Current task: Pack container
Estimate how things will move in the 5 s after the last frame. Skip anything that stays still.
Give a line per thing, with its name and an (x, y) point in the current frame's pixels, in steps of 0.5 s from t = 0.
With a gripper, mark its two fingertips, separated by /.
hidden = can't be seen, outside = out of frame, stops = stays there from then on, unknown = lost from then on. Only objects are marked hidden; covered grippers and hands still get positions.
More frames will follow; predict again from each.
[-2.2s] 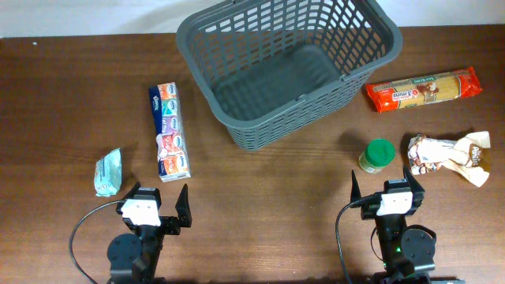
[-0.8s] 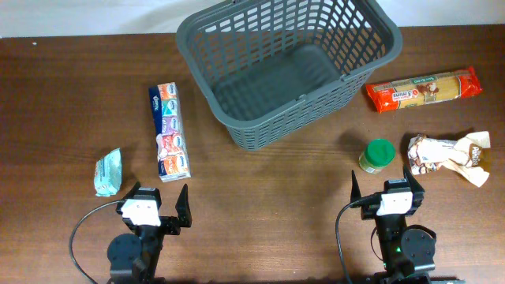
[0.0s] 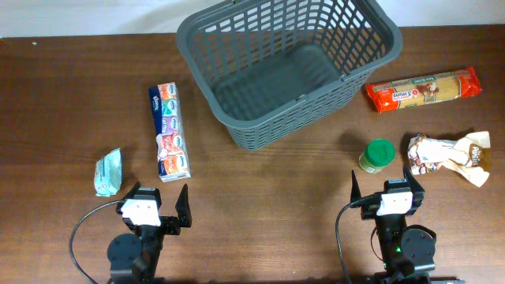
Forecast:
robot's left gripper: (143, 185)/(183, 186) (143, 185)/(183, 186) (143, 185)/(184, 186) (174, 185)/(210, 200) (175, 177)/(213, 204) (173, 167)/(212, 195) (170, 155)/(212, 192) (199, 145)/(242, 182) (221, 154)/(269, 178) (245, 176)/(289, 203) (260, 188)/(302, 216)
robot's right gripper: (359, 172)/(402, 167) (359, 172)/(402, 167) (359, 172)/(402, 167) (359, 172)/(402, 167) (360, 165)/(408, 154) (365, 175)/(405, 154) (365, 175)/(408, 153) (380, 117)/(432, 104) (381, 115)/(434, 107) (371, 88)/(423, 75) (380, 69)/(425, 60)

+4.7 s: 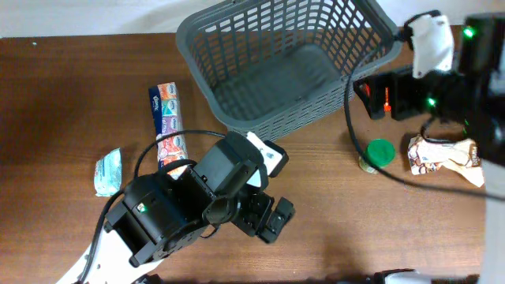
robot's left gripper: (251, 187)/(293, 215) (264, 177)/(306, 202) (268, 168)/(310, 191) (270, 172)/(312, 195) (265, 181)/(307, 201) (257, 172)/(300, 190) (286, 174)/(286, 174) (294, 160)/(294, 160) (291, 151)/(291, 151) (279, 141)/(279, 141) (276, 136)/(276, 136)
robot's right gripper: (359, 84)/(407, 70) (406, 52)/(452, 47) (388, 42)/(418, 40) (380, 34)/(409, 31) (338, 47)/(373, 37) (346, 55)/(376, 46) (360, 44)/(360, 44) (370, 44)/(370, 44) (375, 49)/(375, 49) (377, 52)/(377, 52) (377, 55)/(377, 55)

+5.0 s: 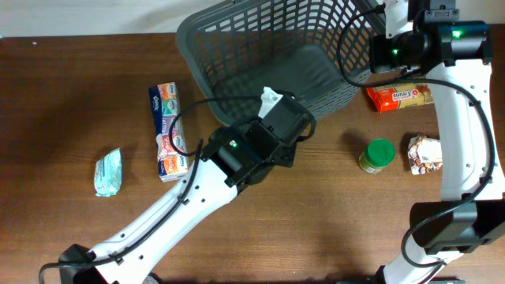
grey plastic basket: (287, 66) (288, 64) (290, 61) (292, 60) (294, 59) stops
robot's left gripper: (276, 136)/(276, 136) (265, 127)/(265, 127) (256, 122)/(256, 122) (241, 114)/(241, 114) (231, 110)/(231, 110) (226, 107)/(226, 107) (225, 105)/(225, 105) (225, 102)/(226, 102) (222, 102)/(231, 102) (223, 103)/(247, 105) (182, 114)/(234, 118)
robot's right gripper: (377, 55)/(377, 55) (376, 56)/(376, 56) (374, 62)/(374, 62) (368, 66)/(368, 66) (360, 70)/(360, 70) (360, 72)/(360, 72) (360, 73)/(360, 73) (359, 74)/(359, 74) (345, 73)/(367, 68) (335, 55)/(375, 45) (424, 19)/(477, 20)

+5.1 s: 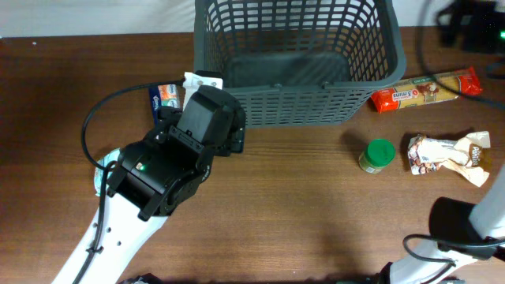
grey plastic basket: (297, 58) (297, 58) (297, 58) (297, 58) (297, 58) (297, 58) (297, 58) (297, 58) (292, 58) (286, 58) (280, 58)
robot's left gripper: (179, 113)/(231, 117) (165, 110)/(218, 111) (162, 114)/(215, 115) (164, 115)/(217, 116) (141, 116)/(177, 108) (124, 103)/(131, 100) (141, 95)/(141, 95) (141, 95)/(141, 95) (141, 95)/(141, 95) (140, 94)/(140, 94) (123, 96)/(123, 96)
robot's right gripper: (451, 19)/(503, 26) (502, 47)/outside (485, 40)/(485, 40) (430, 34)/(430, 34) (423, 35)/(423, 35) (422, 36)/(422, 36) (410, 35)/(410, 35) (397, 34)/(397, 34) (389, 34)/(389, 34) (381, 33)/(381, 33) (376, 33)/(376, 33)

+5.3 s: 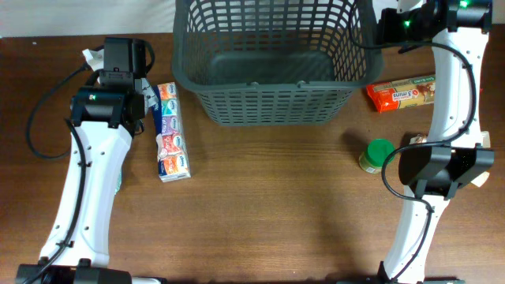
grey plastic basket: (276, 58) (276, 58) (276, 58) (275, 58) (267, 58) (262, 58) stops
robot's left gripper: (124, 96)/(124, 96) (124, 96)/(124, 96) (124, 96)/(124, 96) (124, 96)/(124, 96) (124, 98)/(125, 97) (122, 98)/(126, 96) (89, 109)/(130, 89) (56, 125)/(94, 98) (52, 132)/(90, 104) stops
robot's right gripper: (373, 33)/(373, 33) (373, 33)/(373, 33) (372, 33)/(372, 33) (372, 34)/(372, 34) (368, 33)/(382, 34) (376, 28)/(410, 34) (426, 42)/(461, 58) (441, 50)/(481, 69) (419, 71)/(464, 87) (398, 105)/(439, 115) (391, 117)/(430, 124)

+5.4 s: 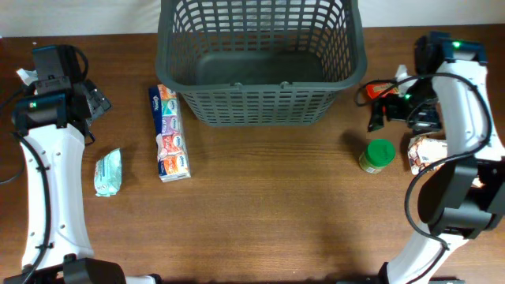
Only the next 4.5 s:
robot's right gripper: (372, 131)/(410, 134) (364, 151)/(401, 154) (368, 151)/(406, 154) (365, 151)/(403, 153) (361, 156)/(397, 159) (360, 153)/(396, 155) (358, 162)/(393, 165) (356, 162)/(391, 165) stops

